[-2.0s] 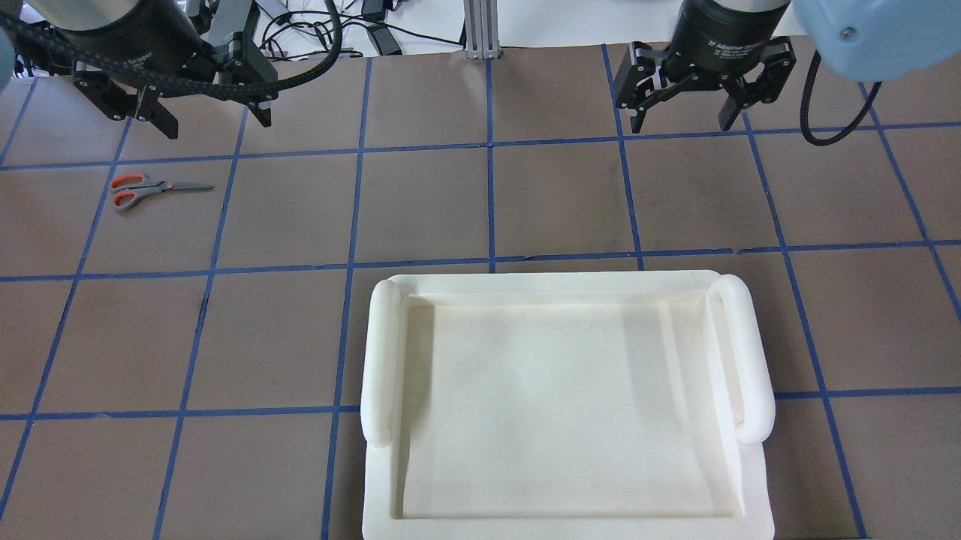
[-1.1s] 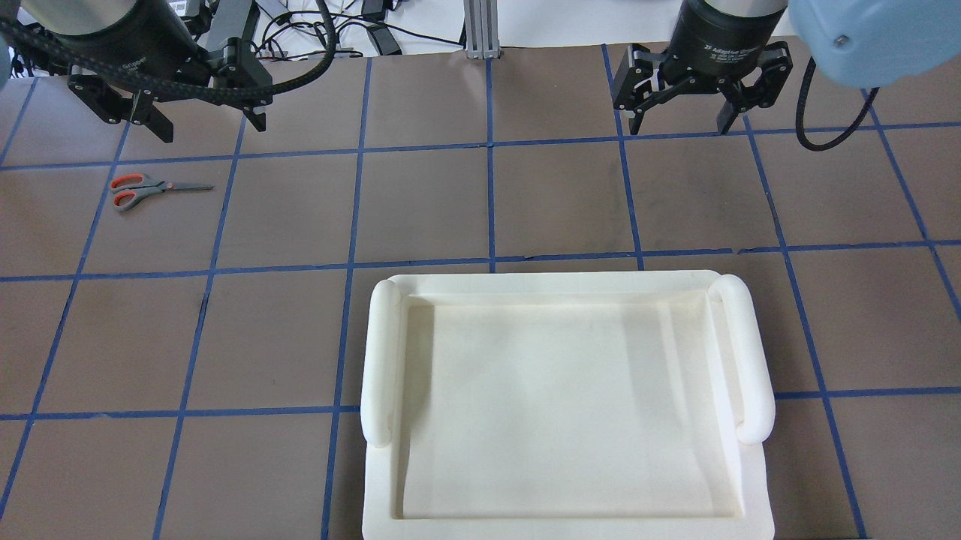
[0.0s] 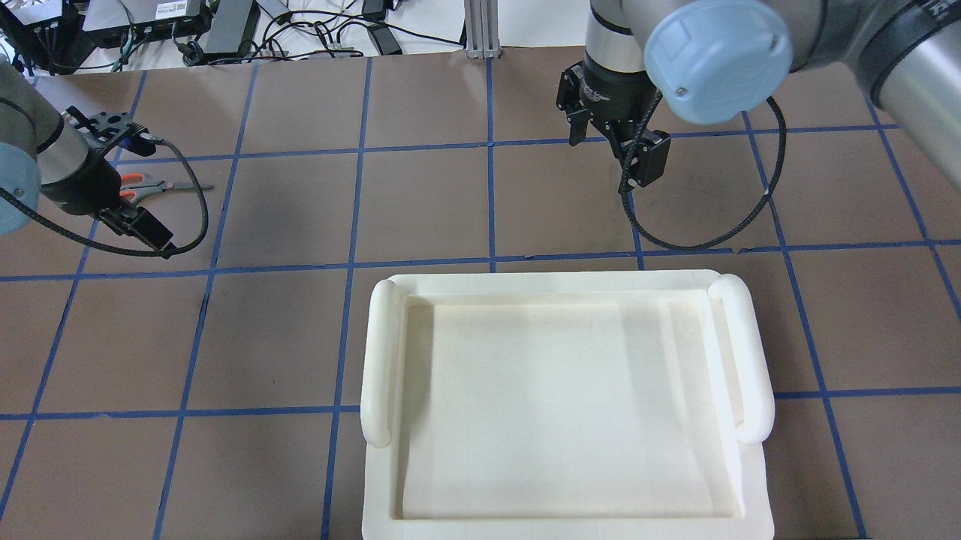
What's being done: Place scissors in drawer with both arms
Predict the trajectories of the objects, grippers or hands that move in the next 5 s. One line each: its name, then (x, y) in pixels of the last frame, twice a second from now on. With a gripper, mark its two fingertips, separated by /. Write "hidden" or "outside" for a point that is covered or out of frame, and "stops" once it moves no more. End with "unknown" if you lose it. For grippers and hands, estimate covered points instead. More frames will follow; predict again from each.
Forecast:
robot's left gripper: (129, 231)/(172, 253) (120, 205)/(142, 241) (127, 174)/(133, 214) (149, 163)/(146, 200) (158, 175)/(151, 208) (163, 181)/(155, 212) (163, 177)/(156, 209) (166, 177)/(160, 209) (166, 179)/(159, 211) stops
robot's right gripper: (580, 145)/(625, 189) (544, 190)/(568, 236) (523, 222)/(535, 267) (526, 243)/(536, 287) (528, 250)/(538, 292) (529, 256)/(539, 297) (529, 259)/(538, 299) (528, 261)/(537, 300) (529, 267)/(538, 306) (530, 270)/(539, 308) (523, 253)/(535, 293)

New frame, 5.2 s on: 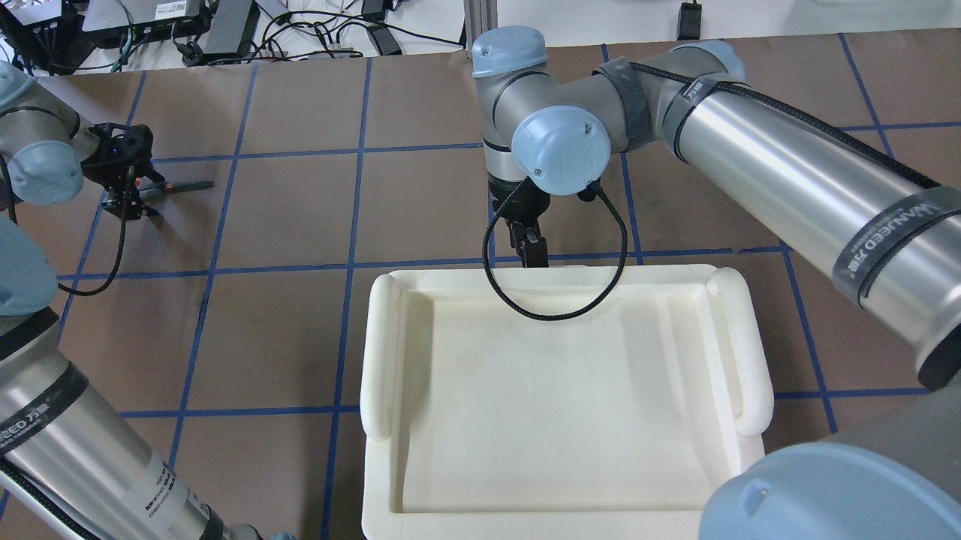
orange-handled scissors: (152, 189) (152, 191) (152, 194) (148, 194) (150, 192) (168, 192) (239, 170) (285, 162) (292, 170) (264, 178) (253, 161)
wooden drawer with white handle: hidden (534, 330) (533, 315) (532, 303) (532, 292) (535, 284) (534, 274) (536, 266) (539, 261) stops
robot's left gripper: (161, 182)/(156, 214) (162, 184)/(158, 213) (163, 190)/(160, 208) (159, 187)/(157, 203) (155, 185)/(159, 200) (175, 183)/(189, 194) (245, 162)/(269, 164) (276, 144)/(307, 141) (303, 174)/(332, 178) (274, 166)/(290, 183) (270, 154)/(276, 176)
robot's right gripper: (521, 248)/(535, 288) (516, 231)/(532, 272) (511, 213)/(527, 253) (509, 202)/(525, 242) (509, 190)/(525, 230) (512, 181)/(529, 220) (509, 172)/(526, 211) (513, 166)/(531, 204) (521, 161)/(540, 199) stops

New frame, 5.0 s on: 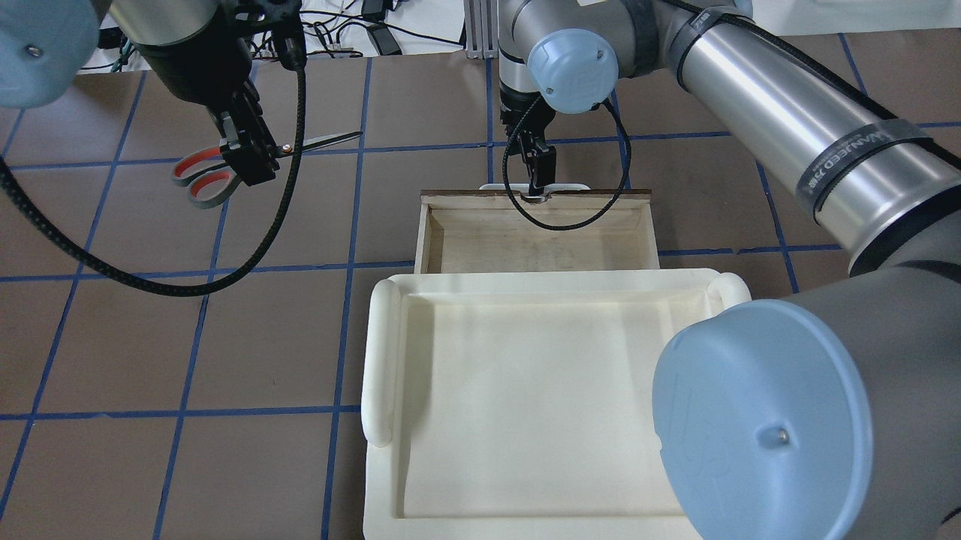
orange-handled scissors: (252, 160) (294, 161) (349, 161) (441, 196) (506, 235) (519, 247) (521, 258) (522, 262) stops
robot's left gripper: (271, 154)/(276, 176) (277, 155)/(277, 179) (349, 148)/(348, 172) (453, 189)/(453, 211) (515, 228)/(515, 250) (528, 241)/(528, 262) (531, 247)/(532, 267) (537, 237)/(537, 281) (523, 193)/(531, 251) (405, 99)/(447, 153) (217, 49)/(290, 85)
robot's right gripper: (517, 154)/(537, 192) (523, 129)/(548, 170) (551, 105)/(604, 137) (616, 92)/(684, 107) (634, 97)/(708, 96) (637, 98)/(711, 93) (643, 99)/(716, 96) (645, 105)/(718, 103) (642, 107)/(716, 105) stops

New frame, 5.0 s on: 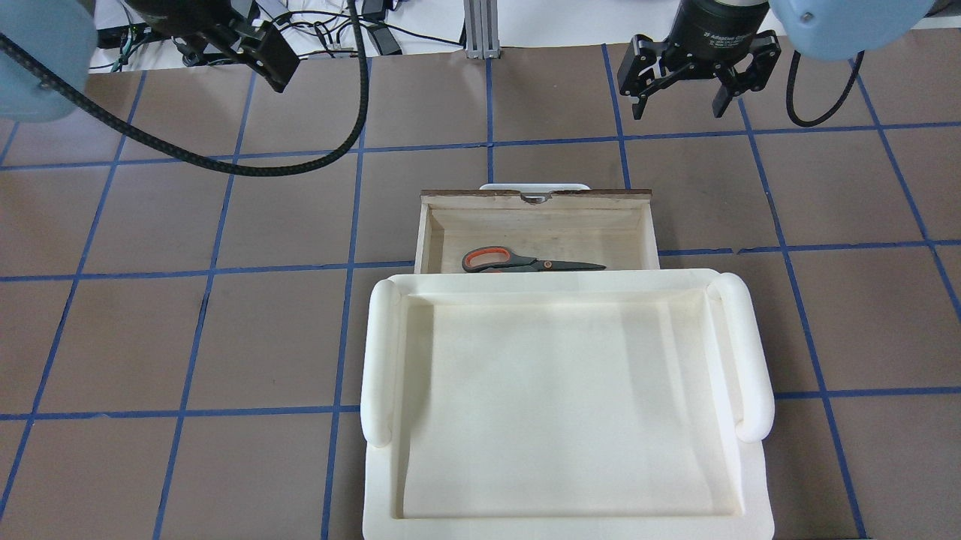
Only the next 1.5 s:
robot's left gripper: (209, 50)/(283, 84) (173, 102)/(259, 103) (201, 140)/(284, 125) (178, 158)/(265, 149)

